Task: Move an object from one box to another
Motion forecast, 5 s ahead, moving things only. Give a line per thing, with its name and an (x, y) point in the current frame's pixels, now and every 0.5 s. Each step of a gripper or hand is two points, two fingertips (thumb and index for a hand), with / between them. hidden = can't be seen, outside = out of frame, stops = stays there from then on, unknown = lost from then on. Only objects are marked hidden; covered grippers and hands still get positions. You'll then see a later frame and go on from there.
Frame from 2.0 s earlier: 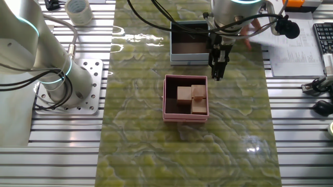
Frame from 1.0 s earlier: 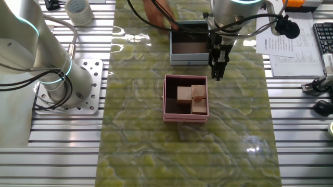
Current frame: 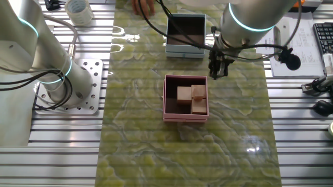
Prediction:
gripper: (212, 59)/(211, 78) (205, 71)/(205, 72) (202, 75)/(202, 77) (201, 76)/(201, 81) (199, 80)/(198, 85) (198, 83)/(198, 89) (197, 83)/(198, 94) (197, 85)/(197, 96) (196, 86)/(197, 97) stops

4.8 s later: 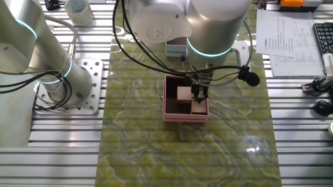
small wooden cube: (198, 94) (199, 95) (200, 94) (202, 82) (203, 68) (204, 55) (205, 50) (208, 48) (215, 50) (220, 51) (216, 43)
light blue box: (186, 35) (186, 35) (186, 35) (187, 24) (186, 15) (185, 8) (185, 8) (184, 15) (183, 23) (182, 33) (182, 38)
human hand: outside outside outside outside outside outside outside (167, 1)/(162, 6) (168, 5)/(163, 14) (168, 14)/(161, 24) (167, 20)/(160, 29)
gripper: (197, 88)/(197, 98) (197, 90)/(198, 97) (198, 87)/(199, 94) (203, 74)/(202, 81) (204, 61)/(204, 68) (204, 51)/(203, 57) (205, 45)/(204, 51) (209, 40)/(208, 47) (215, 42)/(214, 48) (221, 47)/(220, 54) (214, 37)/(213, 43)

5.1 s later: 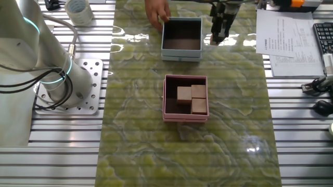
small wooden cube: (214, 41) (214, 39) (207, 36) (200, 32) (191, 30) (189, 33) (181, 47) (179, 49) (179, 37) (179, 23) (179, 23)
light blue box: (182, 39) (182, 41) (182, 38) (183, 36) (182, 33) (181, 41) (183, 47) (184, 47) (184, 35) (183, 21) (183, 21)
human hand: (167, 21)/(160, 30) (168, 23)/(161, 32) (167, 21)/(161, 30) (167, 18)/(160, 27) (167, 15)/(161, 24) (166, 22)/(159, 31) (167, 29)/(160, 38) (168, 29)/(162, 38) (163, 19)/(157, 23) (158, 7)/(151, 5) (152, 6)/(143, 10)
gripper: (215, 36)/(214, 43) (214, 35)/(214, 42) (213, 34)/(213, 41) (201, 26)/(201, 32) (190, 27)/(189, 33) (189, 26)/(188, 32) (192, 23)/(190, 34) (196, 25)/(195, 36) (203, 28)/(203, 28) stops

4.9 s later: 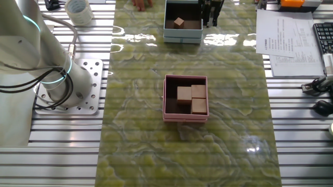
gripper: (205, 28)/(205, 28) (204, 28)/(204, 28) (205, 30)/(205, 30) (207, 33)/(207, 33) (208, 39)/(208, 39) (206, 46)/(206, 46) (200, 53)/(200, 54) (194, 62)/(195, 67) (191, 70)/(191, 72) (188, 75)/(189, 80) (186, 77)/(187, 83)

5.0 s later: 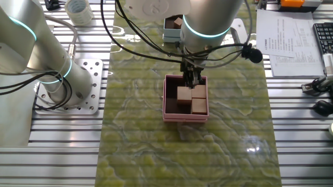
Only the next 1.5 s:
gripper: (186, 77)/(187, 83) (186, 76)/(188, 86) (190, 74)/(192, 85) (195, 78)/(195, 80)

